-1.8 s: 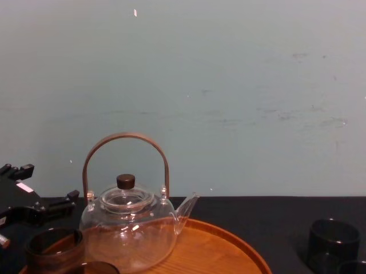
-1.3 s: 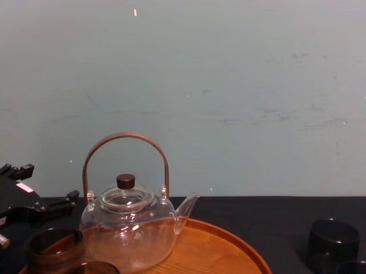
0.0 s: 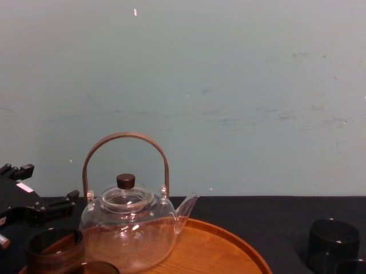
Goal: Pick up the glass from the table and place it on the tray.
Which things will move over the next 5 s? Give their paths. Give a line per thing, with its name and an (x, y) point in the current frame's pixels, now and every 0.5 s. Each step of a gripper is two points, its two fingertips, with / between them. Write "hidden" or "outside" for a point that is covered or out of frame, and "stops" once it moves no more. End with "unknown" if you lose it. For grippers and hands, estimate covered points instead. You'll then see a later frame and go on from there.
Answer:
dark tinted glass cup: (352, 268) (338, 263) (290, 262) (245, 261) (218, 264) (203, 267) (198, 269) stops
right gripper: outside (312, 273)/(340, 255) (264, 273)/(296, 254) (217, 273)/(253, 254) (191, 273)/(227, 260) (178, 273)/(214, 264) (172, 273)/(210, 265) (169, 273)/(212, 263) outside outside outside

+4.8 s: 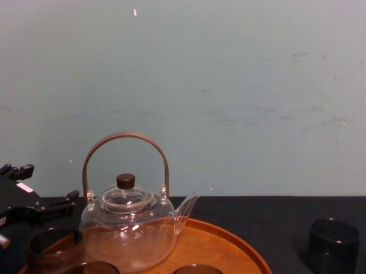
dark tinted glass cup: (333, 247) (333, 247) (333, 247) (330, 246) (325, 245) (323, 244) (323, 244) (323, 244) (323, 244) (323, 243) (320, 220)
right gripper: outside outside (345, 254)/(365, 234) (319, 248)/(357, 227) (308, 246)/(346, 226) (299, 242)/(336, 223) (298, 241)/(334, 223) (298, 241)/(334, 223) (298, 240)/(334, 223) (299, 240)/(333, 222) (297, 215)/(331, 198)

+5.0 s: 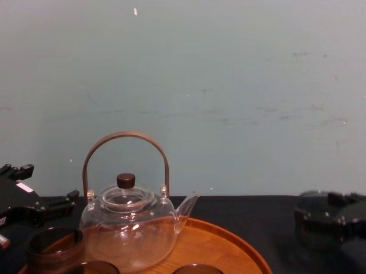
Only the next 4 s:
dark tinted glass cup: (320, 220) (289, 192) (255, 214) (230, 233) (225, 245) stops
right gripper: (297, 215)/(331, 198) (266, 186)/(299, 168) (231, 209)/(263, 188) (206, 229)/(238, 206) (203, 231)/(237, 208) (207, 214)/(241, 190) (244, 162)/(278, 144) (321, 166)/(359, 152) (332, 201)/(365, 187)

